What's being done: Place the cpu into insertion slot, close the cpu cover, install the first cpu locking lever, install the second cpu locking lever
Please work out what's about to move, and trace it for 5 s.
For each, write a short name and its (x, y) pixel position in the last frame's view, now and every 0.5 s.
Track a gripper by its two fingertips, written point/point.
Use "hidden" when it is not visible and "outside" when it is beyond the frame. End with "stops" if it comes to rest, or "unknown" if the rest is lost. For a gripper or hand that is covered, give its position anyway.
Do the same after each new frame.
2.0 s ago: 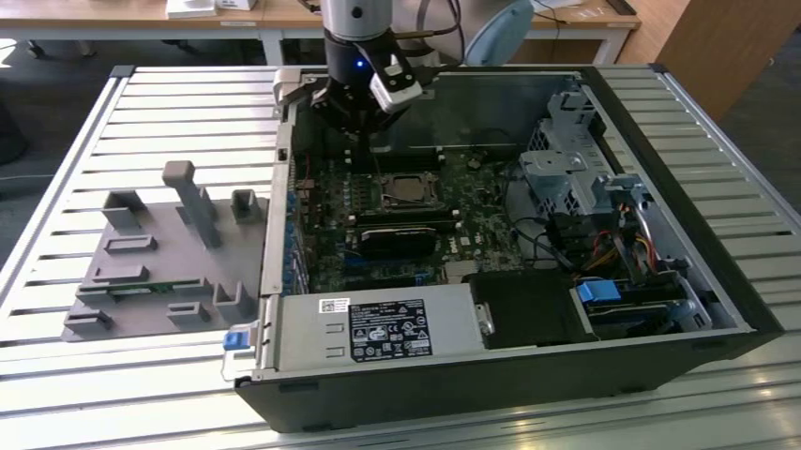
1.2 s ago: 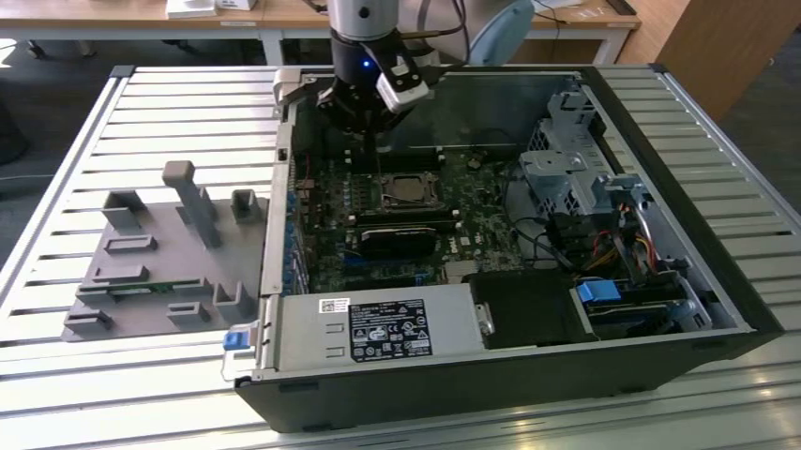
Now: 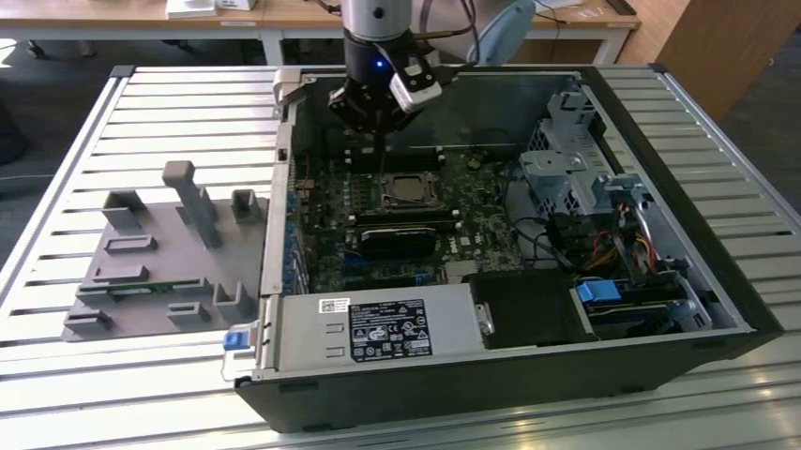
metal cpu locking lever: (384, 157) (398, 164) stops
gripper: (377, 164)/(377, 164) (382, 164)/(382, 164) (385, 164)/(385, 164) (385, 162)/(385, 162) (387, 164)/(387, 164) (391, 168)/(391, 168) (395, 169)/(395, 170) stops

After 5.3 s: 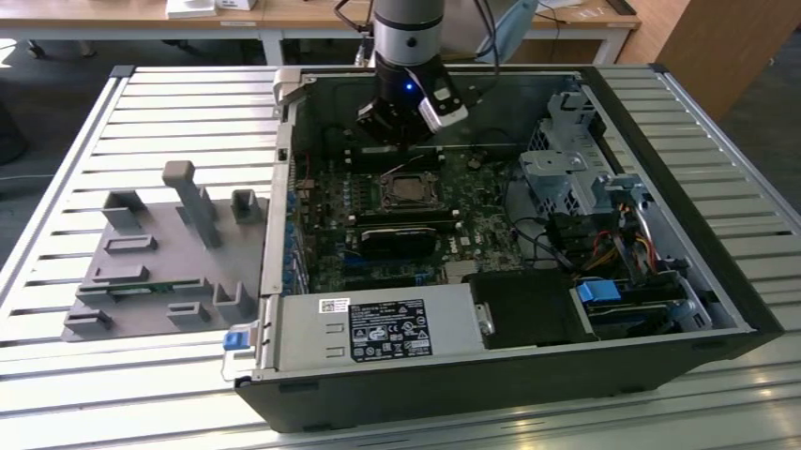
gripper: (400, 173)/(400, 173) (402, 172)/(401, 172) (403, 173)/(403, 173) (405, 173)/(405, 173) (407, 173)/(406, 173) (409, 174)/(409, 174) (411, 174)/(411, 174) (413, 175)/(413, 175) stops

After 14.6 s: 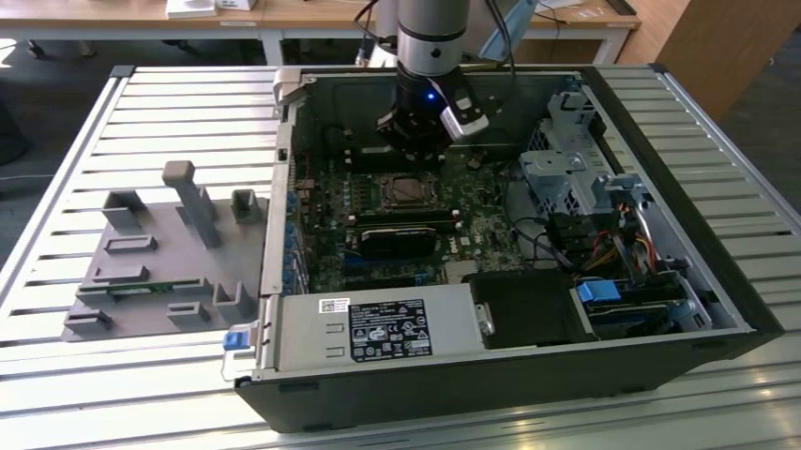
gripper: (417, 182)/(416, 182) (417, 185)/(417, 185) (418, 187)/(417, 187) (418, 183)/(418, 183) (419, 177)/(419, 177) (419, 179)/(419, 179) (421, 184)/(420, 184) (420, 183)/(420, 183) (421, 185)/(420, 185) (422, 191)/(421, 191) (423, 197)/(423, 197)

